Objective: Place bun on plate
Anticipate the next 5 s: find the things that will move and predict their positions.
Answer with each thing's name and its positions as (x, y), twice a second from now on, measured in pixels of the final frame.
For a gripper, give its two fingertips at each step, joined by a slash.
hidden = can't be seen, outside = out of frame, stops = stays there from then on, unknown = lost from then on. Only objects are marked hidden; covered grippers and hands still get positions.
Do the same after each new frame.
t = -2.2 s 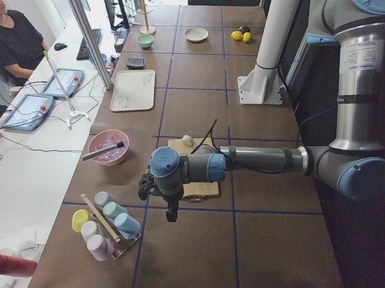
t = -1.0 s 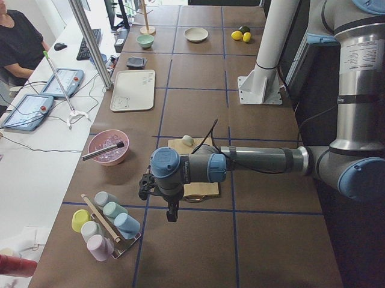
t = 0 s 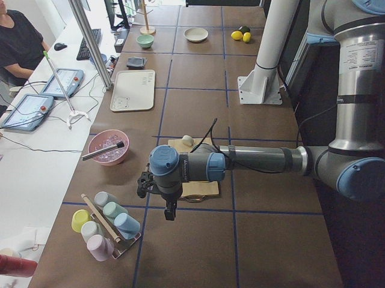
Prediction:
cream round plate: (196, 34) (196, 34) (196, 34) (196, 34) (196, 34) (193, 36) (189, 38) (184, 41) (184, 55) (185, 72) (186, 81)
robot's right gripper: (188, 10)/(188, 6) (191, 21)/(191, 16) (194, 29)/(194, 24) (196, 31)/(196, 27) (196, 31)/(196, 29) (196, 31)/(196, 30) (194, 30)/(194, 30) (187, 35)/(187, 34) (186, 54)/(186, 54) (189, 71)/(190, 71) (192, 79)/(192, 79)

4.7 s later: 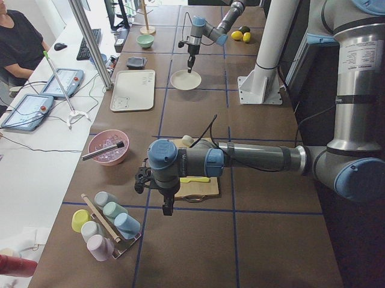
robot's left gripper: (171, 212)/(174, 190) (171, 212)/(174, 190) (170, 211)/(173, 189) (166, 197)/(170, 176) (171, 170)/(175, 152) (183, 149)/(186, 135) (188, 145)/(190, 132) (186, 146)/(188, 134) (187, 147)/(189, 135) stops
robot's right gripper: (191, 76)/(191, 76) (192, 79)/(192, 79) (191, 78)/(192, 77) (186, 66)/(190, 62) (181, 52)/(184, 48) (178, 39)/(181, 34) (180, 26)/(181, 21) (184, 21)/(183, 15) stops

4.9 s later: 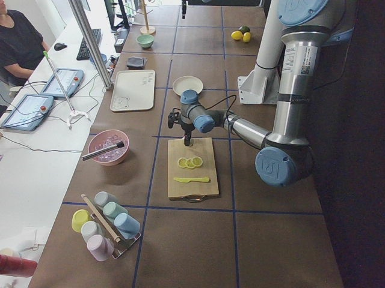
small white bun: (188, 140) (188, 140) (186, 133) (184, 124) (185, 112) (187, 98) (189, 83) (190, 84) stops
robot's left gripper: (188, 146)/(189, 137) (188, 146)/(189, 139) (189, 143)/(189, 138) (187, 133)/(188, 129) (188, 107)/(188, 104) (191, 90)/(190, 86) (191, 85)/(190, 82) (192, 87)/(191, 85) (191, 88)/(190, 85) (191, 89)/(190, 84) (189, 89)/(188, 81)
robot's right gripper: (184, 20)/(184, 15) (184, 19)/(183, 14) (184, 19)/(183, 14) (184, 17)/(184, 12) (187, 15)/(186, 9) (189, 11)/(188, 5) stops

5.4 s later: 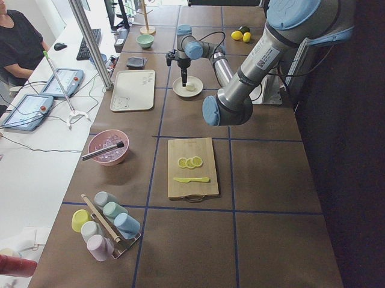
robot's left gripper: (185, 87)/(184, 79) (175, 100)/(177, 90) (161, 134)/(168, 121) (166, 183)/(173, 164) (169, 206)/(174, 185) (169, 217)/(173, 195) (169, 220)/(173, 198) stops

